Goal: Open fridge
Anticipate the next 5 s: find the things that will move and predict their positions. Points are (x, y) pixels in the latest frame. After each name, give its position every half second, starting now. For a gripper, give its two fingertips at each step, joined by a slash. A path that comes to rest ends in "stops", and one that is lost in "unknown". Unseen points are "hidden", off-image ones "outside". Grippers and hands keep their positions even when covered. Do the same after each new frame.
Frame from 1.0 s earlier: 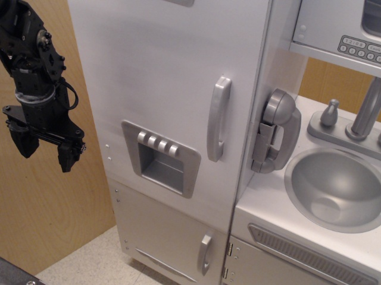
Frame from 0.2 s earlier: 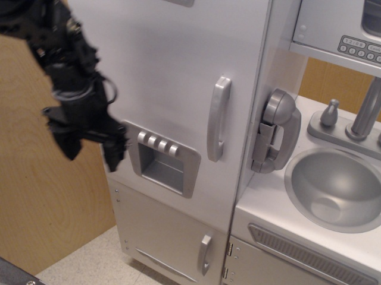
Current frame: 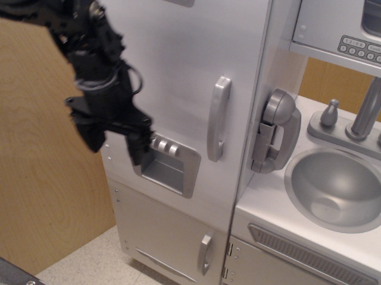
white fridge door with dispenser: (170, 100) (170, 100) (170, 100) (169, 101) (160, 108) (156, 110) (155, 110) (155, 110) (155, 110) (155, 111) (152, 112)
black robot gripper: (95, 152)/(137, 165) (153, 139)/(194, 155) (181, 119)/(223, 135) (191, 132)/(212, 141) (173, 151)/(187, 157) (130, 146)/(161, 158) (166, 170)/(211, 195) (209, 210)/(252, 242) (248, 191)/(291, 221) (243, 161)/(285, 188) (214, 140)/(254, 167)

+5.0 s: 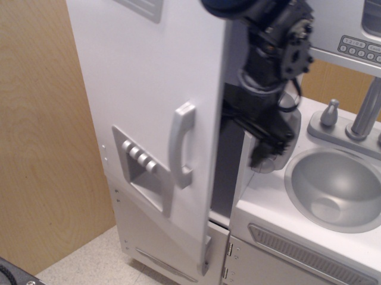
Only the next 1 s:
white fridge door with dispenser: (152, 112) (107, 122) (61, 132)
black robot gripper: (214, 140)/(254, 167) (147, 158)/(188, 187) (80, 176)/(123, 207)

